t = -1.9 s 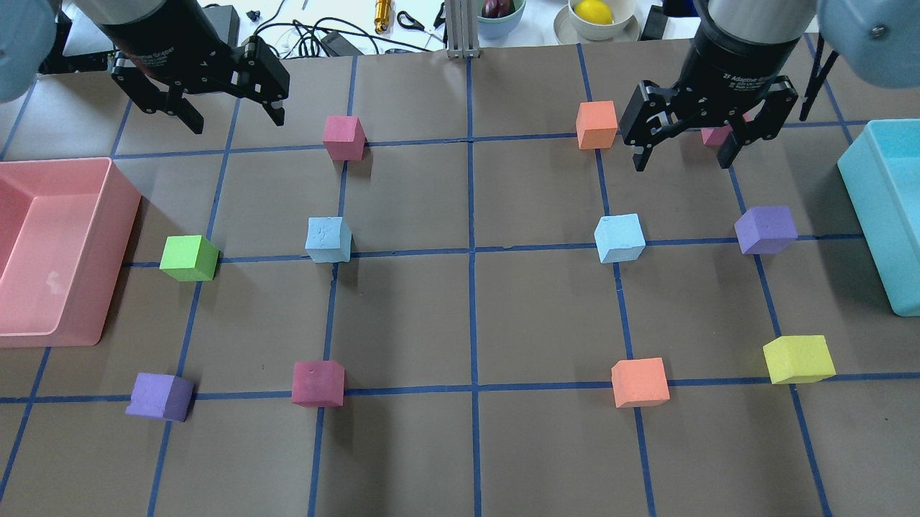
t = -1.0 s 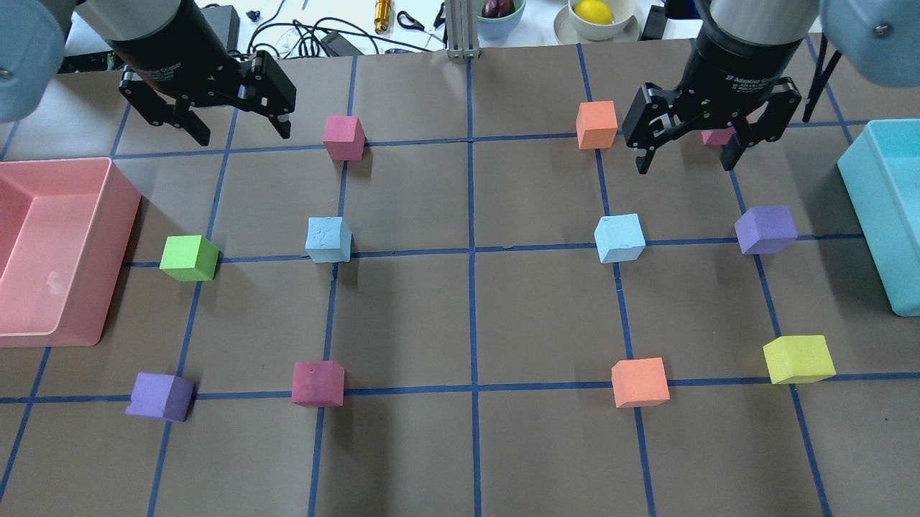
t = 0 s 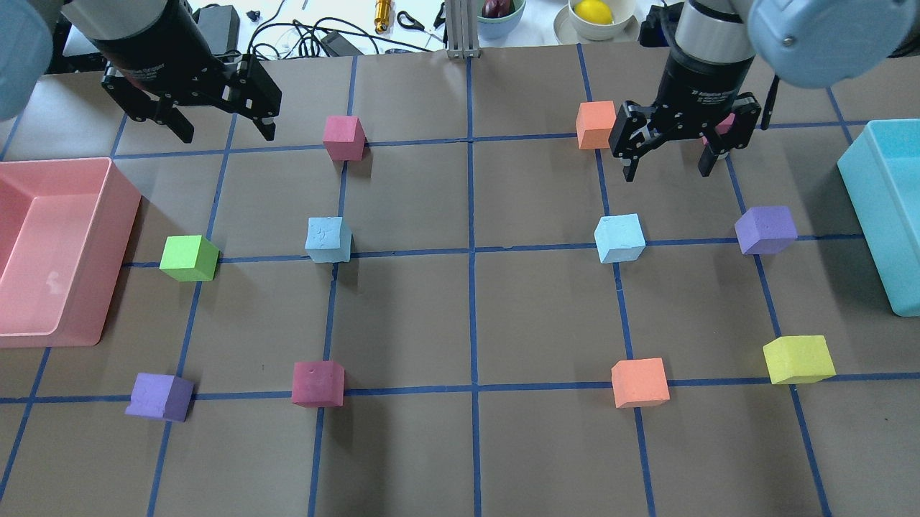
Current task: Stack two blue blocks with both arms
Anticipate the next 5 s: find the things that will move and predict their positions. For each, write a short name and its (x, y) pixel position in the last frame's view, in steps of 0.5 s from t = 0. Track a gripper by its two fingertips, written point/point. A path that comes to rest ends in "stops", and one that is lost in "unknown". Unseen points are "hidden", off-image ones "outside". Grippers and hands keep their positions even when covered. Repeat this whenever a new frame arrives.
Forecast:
light blue block: (620, 238) (620, 238) (620, 238) (620, 238) (618, 240) (606, 239) (537, 260) (511, 268) (488, 275) (469, 281) (470, 277)
robot's left gripper: (196, 138)/(270, 134) (206, 151)/(278, 148) (242, 177)/(305, 174) (278, 211)/(332, 209) (292, 228)/(343, 225) (299, 234)/(348, 232) (302, 241)/(351, 239) (302, 236)/(350, 234) (305, 236)/(349, 234) (314, 236)/(342, 235) (313, 229)/(339, 228)
robot's right gripper: (630, 177)/(699, 172) (608, 185)/(666, 180) (599, 219)/(652, 214) (594, 250)/(645, 245) (598, 243)/(637, 238) (587, 243)/(618, 240) (519, 260)/(552, 260) (481, 268)/(513, 269) (461, 282)/(493, 281) (454, 282)/(485, 282) (455, 278)/(486, 277)

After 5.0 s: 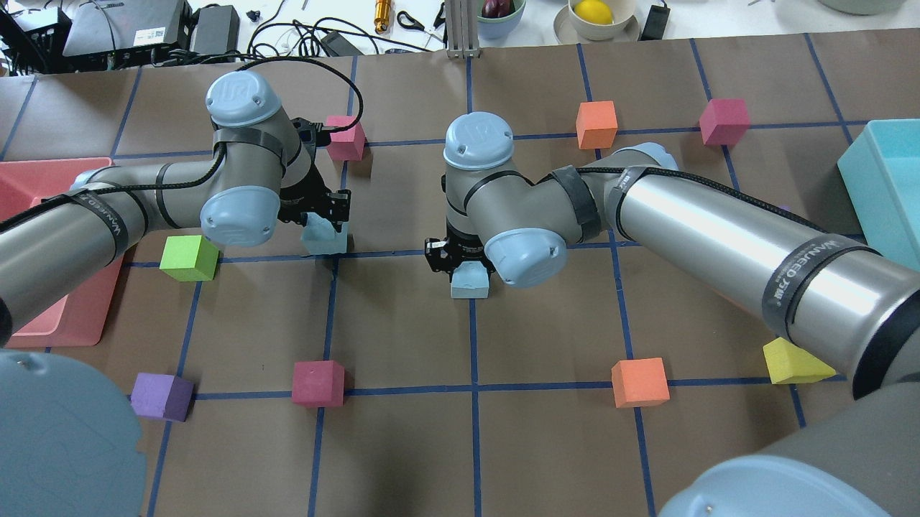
light blue block: (325, 233) (326, 225) (328, 216) (355, 202) (401, 212) (452, 233) (466, 244) (468, 252) stops
robot's left gripper: (313, 229)/(339, 228) (313, 224)/(339, 223) (316, 211)/(342, 210) (333, 197)/(360, 196) (398, 197)/(427, 194) (442, 226)/(471, 222) (456, 240)/(485, 237) (454, 252)/(482, 249) (446, 254)/(495, 248) (418, 206)/(475, 196) (257, 138)/(323, 131)
robot's right gripper: (455, 278)/(486, 278) (455, 275)/(487, 275) (452, 254)/(504, 256) (517, 202)/(577, 206) (571, 203)/(641, 203) (603, 201)/(676, 198) (646, 179)/(724, 175) (659, 175)/(738, 172) (658, 184)/(738, 181) (644, 184)/(723, 185) (644, 185)/(722, 186)

